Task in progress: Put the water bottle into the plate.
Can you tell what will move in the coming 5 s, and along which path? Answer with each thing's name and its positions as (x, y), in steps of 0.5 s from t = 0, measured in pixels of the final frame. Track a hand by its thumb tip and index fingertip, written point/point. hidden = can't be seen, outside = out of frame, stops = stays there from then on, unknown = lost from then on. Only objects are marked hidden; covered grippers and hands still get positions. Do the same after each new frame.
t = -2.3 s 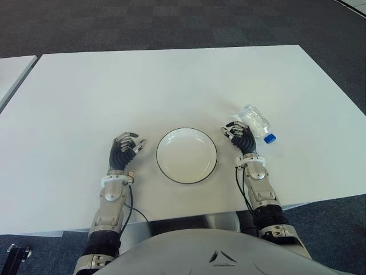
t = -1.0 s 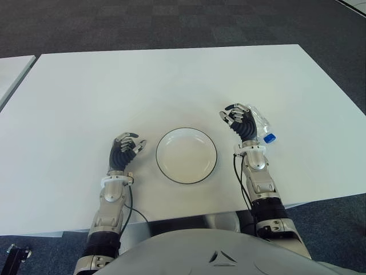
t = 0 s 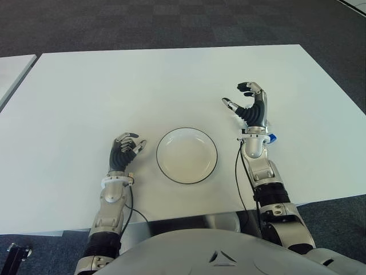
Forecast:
clear water bottle with blue cap: (257, 123) (257, 123) (257, 123) (258, 122) (260, 122) (264, 123) (267, 124) (269, 125) (269, 125) (270, 124) (270, 121)
right robot hand: (223, 99)/(238, 88) (225, 97)/(252, 77) (226, 104)/(250, 91) (228, 108)/(251, 95) (232, 109)/(256, 96) (238, 109)/(263, 99) (243, 112)/(268, 103) (247, 117)/(270, 107) (246, 120)/(271, 107) (246, 118)/(272, 106) (249, 112)/(273, 102)

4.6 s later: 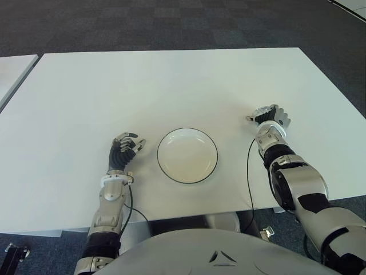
clear water bottle with blue cap: (270, 123) (270, 120) (270, 117) (260, 115) (241, 113) (220, 120) (202, 135) (198, 152) (202, 162) (203, 165) (205, 164)
white plate with dark rim: (187, 156) (187, 156) (187, 156) (187, 156) (187, 156) (187, 156) (187, 156) (188, 157) (191, 159) (191, 163) (191, 165)
right robot hand: (246, 117)/(272, 105) (249, 110)/(273, 102) (252, 103)/(274, 98) (243, 101)/(265, 95) (219, 106)/(241, 89) (196, 123)/(213, 96) (182, 148)/(188, 115) (183, 169)/(179, 138) (187, 181)/(180, 152) (189, 184)/(180, 156) (189, 181)/(175, 151)

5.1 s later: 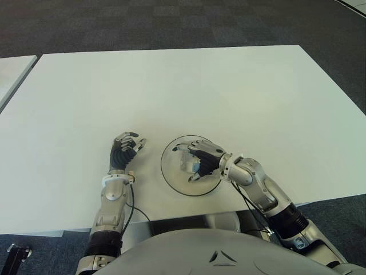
right robot hand: (189, 180)/(173, 150) (184, 176)/(173, 146) (181, 171)/(175, 143) (183, 160)/(181, 131) (194, 141)/(199, 112) (204, 131)/(218, 103) (216, 127)/(235, 104) (218, 127)/(232, 114) (222, 128)/(229, 125) (221, 129)/(226, 127) (220, 129)/(225, 127)

